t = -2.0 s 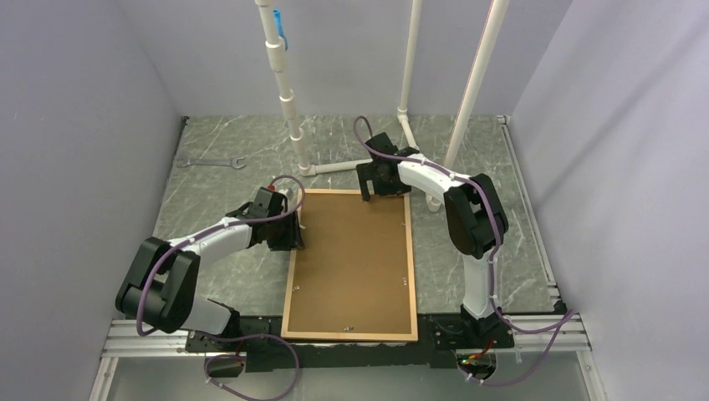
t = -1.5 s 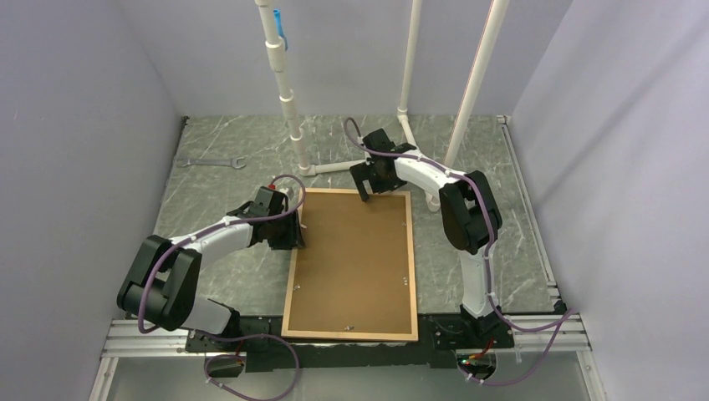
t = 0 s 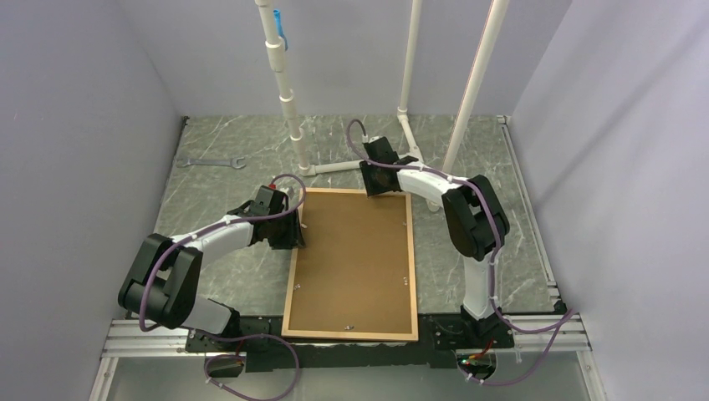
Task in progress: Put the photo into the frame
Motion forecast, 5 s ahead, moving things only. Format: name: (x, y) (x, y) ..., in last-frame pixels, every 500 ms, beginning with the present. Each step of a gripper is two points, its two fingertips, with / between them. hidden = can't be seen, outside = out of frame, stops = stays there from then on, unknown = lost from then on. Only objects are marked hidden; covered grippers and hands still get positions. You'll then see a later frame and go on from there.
robot's right gripper: (370, 192)/(381, 190) (367, 198)/(385, 196) (351, 228)/(375, 220) (331, 308)/(350, 285) (331, 344)/(344, 315) (329, 353)/(339, 325) (332, 347)/(346, 318) (337, 357)/(349, 328) (329, 356)/(341, 327) (332, 350)/(347, 322) (337, 360)/(351, 331)

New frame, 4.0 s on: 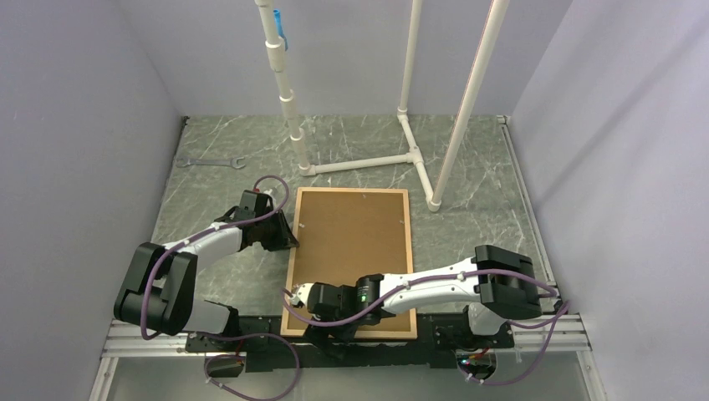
robot's left gripper: (292, 246)/(296, 244) (292, 246)/(296, 244) (292, 246)/(296, 244) (291, 246)/(296, 244) (292, 245)/(296, 244) (285, 255)/(289, 252) (293, 260)/(297, 257) (294, 258)/(298, 255) (293, 261)/(311, 253) (290, 290)/(303, 289) (299, 291)/(299, 291)
robot's right gripper: (329, 356)/(341, 327) (332, 351)/(347, 323) (337, 360)/(350, 331) (333, 362)/(347, 332) (330, 302)/(353, 285) (323, 280)/(350, 267) (313, 279)/(342, 266) (309, 308)/(336, 291) (317, 313)/(345, 298) (335, 285)/(362, 279) (333, 288)/(359, 282)

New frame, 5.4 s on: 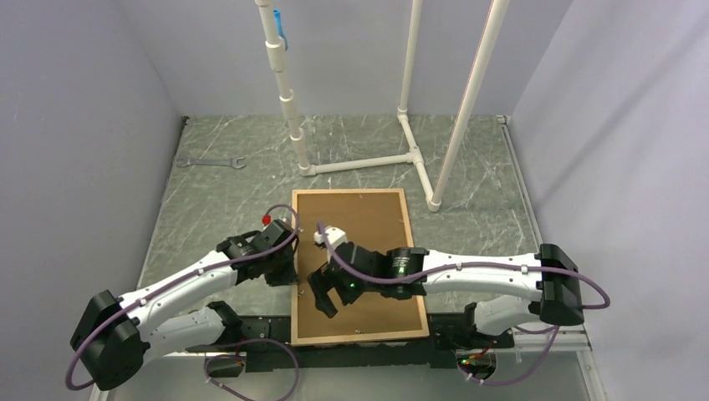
wooden picture frame with photo: (353, 261) (358, 259) (360, 259) (363, 258) (367, 252) (363, 246) (364, 233) (358, 227) (331, 238) (303, 256) (296, 246)
robot's left gripper: (297, 281)/(297, 281) (297, 273)/(298, 273) (301, 269)/(301, 269) (302, 267)/(302, 267) (299, 259)/(315, 255) (274, 243)/(303, 238) (253, 237)/(286, 234) (237, 238)/(272, 234) (226, 232)/(262, 228) (220, 227)/(257, 222) (226, 229)/(262, 225)
robot's right gripper: (317, 305)/(342, 282) (293, 339)/(314, 299) (312, 345)/(326, 318) (319, 320)/(332, 305) (327, 307)/(329, 302) (317, 303)/(321, 298) (335, 282)/(341, 273) (346, 272)/(352, 259) (349, 269)/(355, 255) (339, 271)/(343, 260) (356, 248)/(362, 243)

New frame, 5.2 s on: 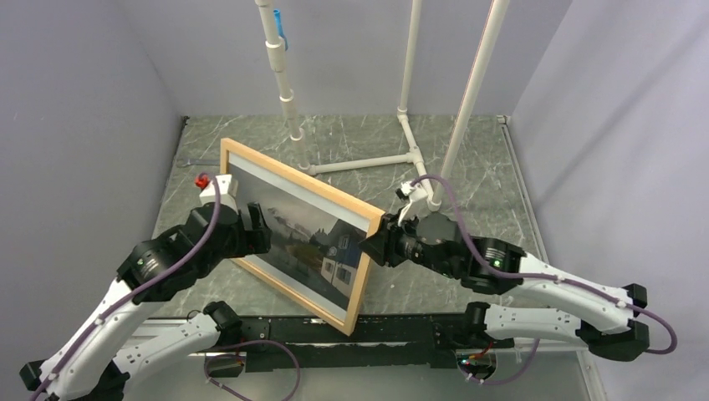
wooden picture frame with photo: (298, 236) (301, 228) (304, 228) (305, 237) (304, 239) (302, 240) (316, 240) (340, 237) (348, 232) stops
robot's left gripper: (236, 234)/(271, 231) (260, 248)/(293, 246) (279, 259)/(310, 259) (281, 260)/(311, 258) (276, 213)/(304, 208) (278, 222)/(306, 217) (280, 232)/(308, 227) (281, 236)/(308, 231) (281, 237)/(309, 233) stops
robot's right gripper: (361, 242)/(367, 239) (367, 231)/(373, 231) (372, 230)/(379, 232) (383, 237)/(405, 240) (362, 262)/(388, 260) (363, 264)/(372, 264) (392, 249)/(395, 250) (415, 239)/(418, 239) (422, 231)/(425, 231) (413, 226)/(439, 226) (401, 225)/(432, 228)

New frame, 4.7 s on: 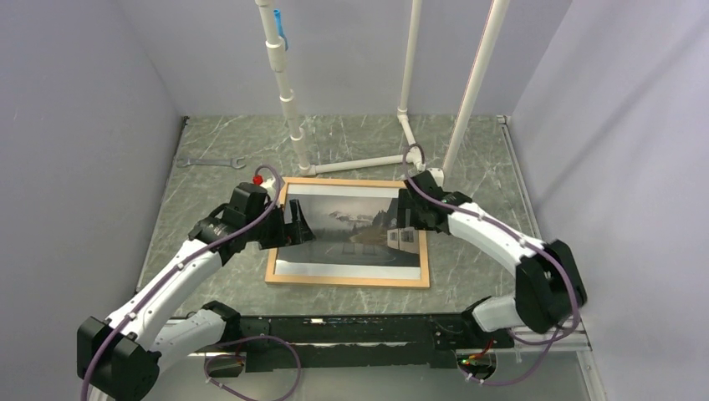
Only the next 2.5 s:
robot's left gripper: (288, 241)/(314, 237) (265, 222)/(290, 217) (232, 213)/(264, 212) (220, 213)/(252, 210) (217, 203)/(249, 202) (209, 197)/(242, 193)
robot's right gripper: (404, 222)/(434, 224) (418, 220)/(449, 228) (438, 218)/(468, 227) (462, 217)/(492, 228) (469, 204)/(499, 216) (462, 193)/(492, 203)

